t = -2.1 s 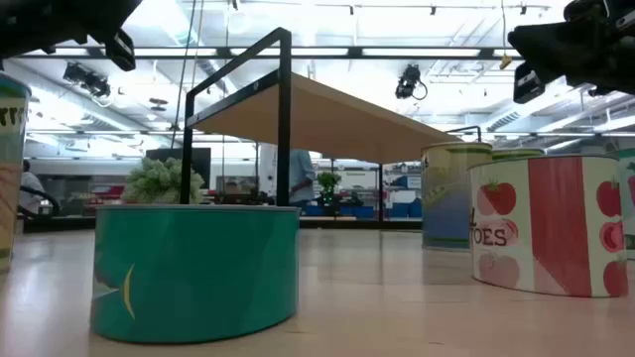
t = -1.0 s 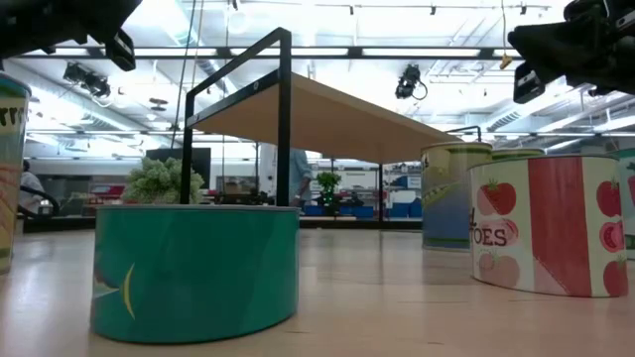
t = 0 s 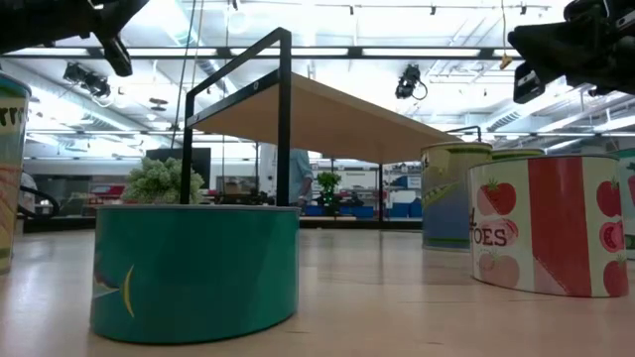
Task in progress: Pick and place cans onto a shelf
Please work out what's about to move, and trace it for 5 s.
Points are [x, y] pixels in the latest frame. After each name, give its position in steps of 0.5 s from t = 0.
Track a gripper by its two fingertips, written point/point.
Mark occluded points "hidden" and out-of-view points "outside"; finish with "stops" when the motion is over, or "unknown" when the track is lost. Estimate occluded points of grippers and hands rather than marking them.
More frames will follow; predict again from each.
robot's left gripper: outside outside outside outside outside [122, 4]/outside [48, 65]/outside outside outside outside [4, 165]/outside
robot's right gripper: [510, 36]/[506, 40] [503, 6]/[500, 10] outside outside outside outside outside outside outside stops

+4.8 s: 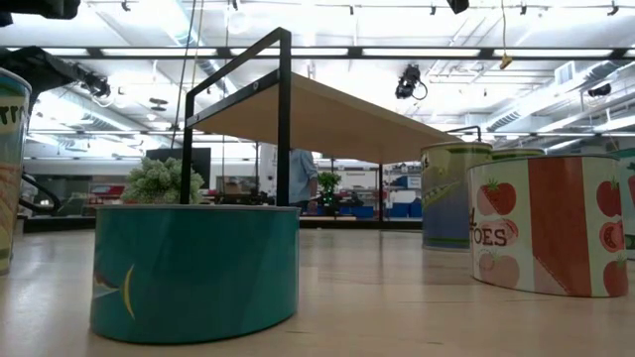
blue and yellow peas can: hidden [14, 160] [76, 53] [258, 10] [297, 25] [329, 38] [329, 39] [333, 43] [350, 62] [367, 81] [374, 98]
robot's left gripper: [8, 164]/outside [28, 160]/outside [95, 22]/outside [261, 0]/outside [323, 32]/[319, 9] [327, 34]/[326, 17] [327, 34]/[326, 19] [328, 32]/[326, 18] [325, 27]/[326, 10] [306, 32]/[308, 14] [311, 25]/[313, 8]
robot's right gripper: outside outside outside outside outside/[410, 22] [351, 19]/[369, 40] [320, 44]/[343, 57] [316, 47]/[337, 58] [327, 51]/[348, 61] [353, 93]/[379, 101] [363, 114]/[388, 122]

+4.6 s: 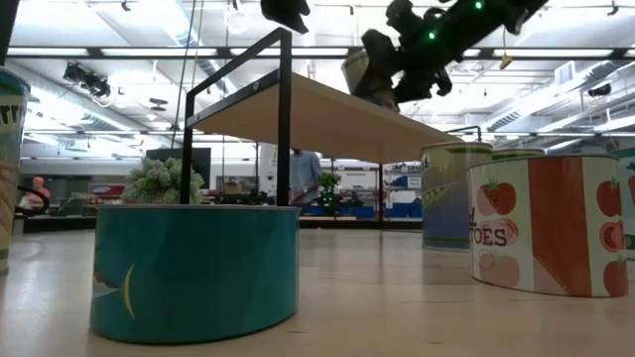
blue and yellow peas can: [370, 84] [375, 102] [379, 119] [378, 119] [377, 117] [384, 121] stops
robot's left gripper: [305, 30]/[307, 12] [311, 25]/[314, 9] [310, 26]/[312, 11] [311, 26]/[312, 11] [309, 27]/[310, 13] [309, 27]/[310, 13] [309, 27]/[310, 13] [295, 0]/outside [280, 27]/[280, 12] [270, 29]/[271, 8] [244, 18]/outside
robot's right gripper: [357, 98]/[383, 106] [365, 120]/[391, 127] [363, 129]/[390, 136] [358, 122]/[385, 126] [368, 120]/[390, 123] [384, 119]/[405, 120] [387, 123]/[406, 125] [393, 107]/[414, 113] [402, 81]/[420, 100] [410, 40]/[420, 79] outside/[419, 40]

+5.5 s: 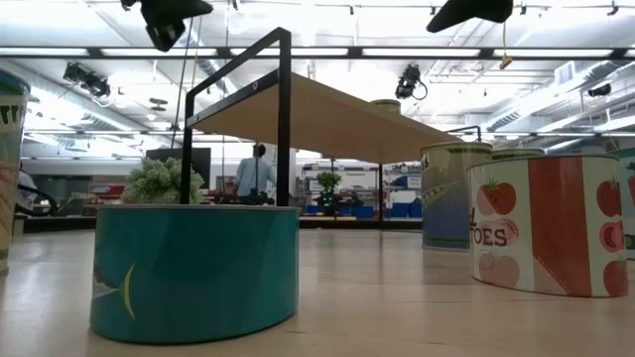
green vegetable can: [515, 195] [515, 195] [515, 195] [515, 195] [515, 195] [515, 195] [515, 195] [505, 195] [500, 195] [505, 184] [505, 123]
robot's left gripper: [210, 8]/outside [195, 30]/outside [200, 48]/[191, 8] stops
robot's right gripper: outside/[430, 31] outside/[483, 47] [530, 49]/[504, 84] [527, 86]/[501, 110] [563, 119]/[532, 137] [594, 162]/[556, 171] [556, 174]/[522, 183] [527, 168]/[490, 177] [507, 178]/[471, 185] [498, 168]/[468, 175] [508, 91]/[480, 111]

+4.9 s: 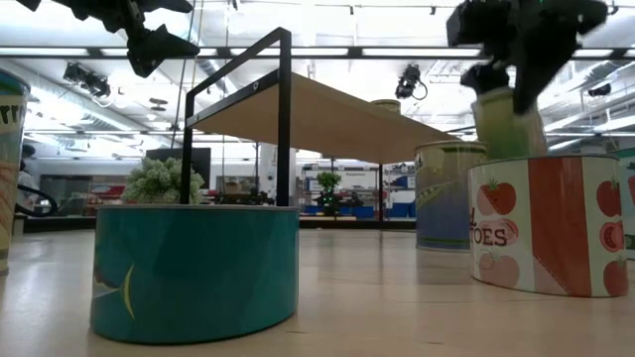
green vegetable can: [511, 137] [479, 66] [442, 77] [428, 105] [429, 116] [434, 115] stops
robot's left gripper: [198, 51]/[190, 11] [209, 39]/outside [216, 42]/[213, 4] [216, 42]/[214, 6] [216, 42]/[214, 5] [216, 42]/[214, 5] [216, 40]/[213, 4] [216, 36]/outside [216, 35]/outside [216, 35]/outside [219, 27]/outside
robot's right gripper: [516, 113]/[485, 129] [477, 45]/[460, 67] [440, 60]/[431, 75] [427, 91]/[419, 101] [429, 101]/[419, 112] [433, 100]/[422, 114] [445, 88]/[434, 99] [451, 65]/[445, 76] [487, 49]/[480, 70] [483, 60]/[486, 93] [518, 85]/[509, 118]

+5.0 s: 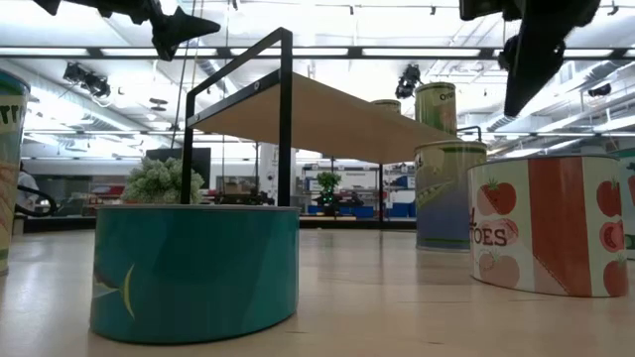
blue and yellow peas can: [451, 196] [451, 196] [451, 196] [451, 196] [453, 196] [451, 146] [428, 69] [382, 87] [352, 104] [360, 110] [361, 111]
robot's right gripper: [518, 85]/[509, 118] [484, 125]/[480, 141] [445, 131]/[460, 142] [428, 150]/[451, 164] [434, 183]/[453, 192] [457, 135]/[467, 148] [405, 53]/[426, 72] [334, 77]/[363, 84] [332, 100]/[364, 104] [340, 110]/[374, 113] [338, 109]/[378, 113]

